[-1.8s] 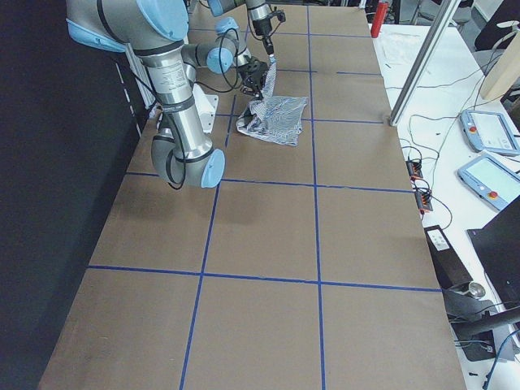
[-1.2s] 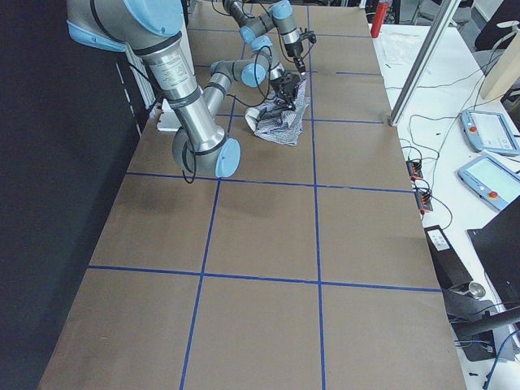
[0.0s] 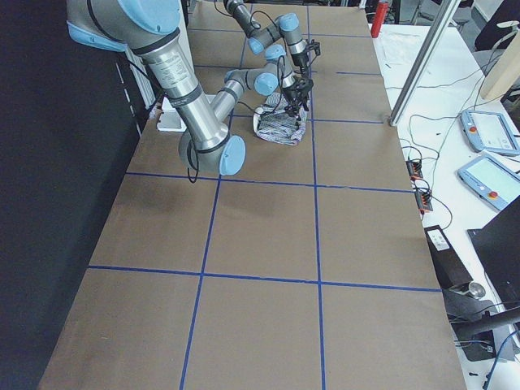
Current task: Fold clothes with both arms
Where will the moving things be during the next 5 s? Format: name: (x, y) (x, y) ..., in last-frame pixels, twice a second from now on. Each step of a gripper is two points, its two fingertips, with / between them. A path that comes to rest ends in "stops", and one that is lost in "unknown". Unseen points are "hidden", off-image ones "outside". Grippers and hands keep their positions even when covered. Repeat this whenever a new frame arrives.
striped shirt: (283, 119) (283, 119) (283, 119) (283, 119) (283, 119) (283, 119) (284, 119) (289, 120) (294, 121) (298, 122) (298, 122)
robot's right gripper: (306, 114)/(300, 122) (288, 89)/(281, 104) (267, 94)/(265, 108) (259, 100)/(261, 112) (258, 104)/(261, 116) (258, 111)/(260, 116) (269, 114)/(270, 115) (293, 126)/(293, 127) (306, 133)/(306, 135) (306, 111)/(306, 122) (285, 107)/(286, 119)

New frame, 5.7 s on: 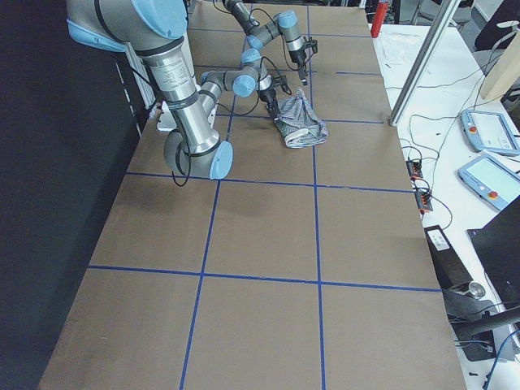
robot's left gripper: (306, 79)/(306, 87) (306, 79)/(306, 87) (306, 79)/(306, 87) (306, 79)/(306, 87) (306, 79)/(306, 87) (306, 79)/(306, 87) (306, 79)/(306, 87) (306, 79)/(305, 87) (304, 67)/(302, 75) (309, 25)/(302, 34) (305, 0)/(301, 9)
robot's right gripper: (278, 115)/(279, 123) (280, 115)/(280, 123) (282, 116)/(282, 121) (286, 117)/(286, 118) (307, 114)/(307, 114) (325, 122)/(325, 122) (328, 124)/(328, 126) (335, 105)/(333, 116) (337, 104)/(338, 117) (337, 150)/(346, 166) (312, 212)/(322, 235)

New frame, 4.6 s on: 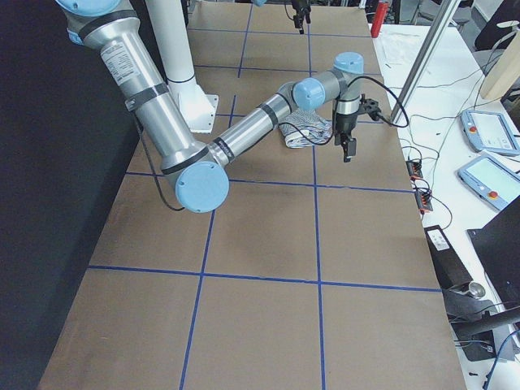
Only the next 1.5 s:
robot's left gripper: (309, 20)/(303, 30) outside/(300, 7) outside outside
robot's right gripper: (336, 157)/(346, 173) (307, 220)/(317, 244) (281, 257)/(284, 285) (279, 258)/(282, 287)

